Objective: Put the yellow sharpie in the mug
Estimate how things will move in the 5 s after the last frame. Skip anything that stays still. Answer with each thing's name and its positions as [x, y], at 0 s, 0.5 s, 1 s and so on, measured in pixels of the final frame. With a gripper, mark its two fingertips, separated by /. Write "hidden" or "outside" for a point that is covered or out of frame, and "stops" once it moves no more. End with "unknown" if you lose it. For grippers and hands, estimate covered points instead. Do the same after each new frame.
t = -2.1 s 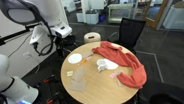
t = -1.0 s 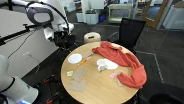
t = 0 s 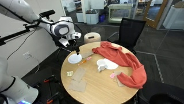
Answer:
yellow sharpie: [82, 63] [82, 63] [82, 63] [82, 63] [82, 63] [82, 63] [82, 63] [83, 62] [84, 60] [86, 57] [87, 54]
gripper: [78, 54]/[74, 51] [78, 56]/[74, 52] [79, 59]/[75, 56] [81, 61]/[78, 58] [84, 62]/[80, 58] [85, 63]/[82, 60] [85, 63]/[83, 61] [85, 62]/[84, 62] [87, 59]/[86, 59] [88, 56]/[88, 55] [89, 53]/[88, 53]

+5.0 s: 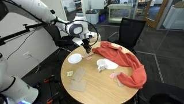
yellow sharpie: [87, 54] [87, 53] [87, 53] [89, 54] [91, 55] [93, 56] [96, 55] [98, 55] [100, 55] [102, 55] [102, 56]
gripper: [89, 53]/[88, 53] [89, 52]/[88, 52] [89, 53]/[89, 52] [91, 52]/[91, 51] [92, 54]/[92, 53] [94, 55]/[95, 55] [98, 54]/[100, 54] [99, 54]/[100, 53] [103, 53]/[104, 52] [103, 53]/[104, 53] [103, 55]/[104, 54]

